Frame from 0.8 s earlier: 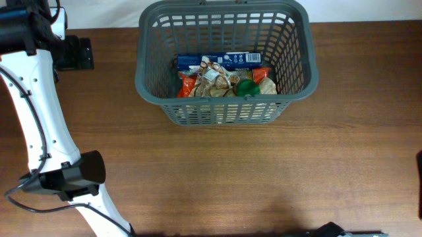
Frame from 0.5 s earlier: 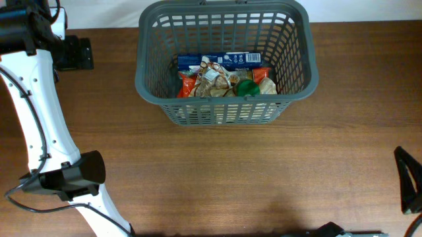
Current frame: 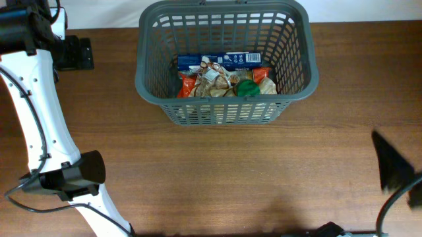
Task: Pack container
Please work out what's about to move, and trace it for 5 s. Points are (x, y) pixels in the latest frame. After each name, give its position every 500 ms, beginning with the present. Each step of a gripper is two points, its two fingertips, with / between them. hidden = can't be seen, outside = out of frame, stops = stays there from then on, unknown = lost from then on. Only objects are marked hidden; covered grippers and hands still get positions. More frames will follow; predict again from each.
robot's left gripper: (45, 65)/(87, 61) (45, 65)/(87, 61) (45, 65)/(87, 61) (45, 65)/(87, 61) (45, 65)/(87, 61) (48, 73)/(90, 69) (43, 112)/(93, 102) (82, 147)/(120, 138) (97, 152)/(133, 146) stops
robot's right gripper: (375, 127)/outside (324, 103)/(370, 98) (301, 140)/(339, 133) (293, 148)/(327, 140) stops

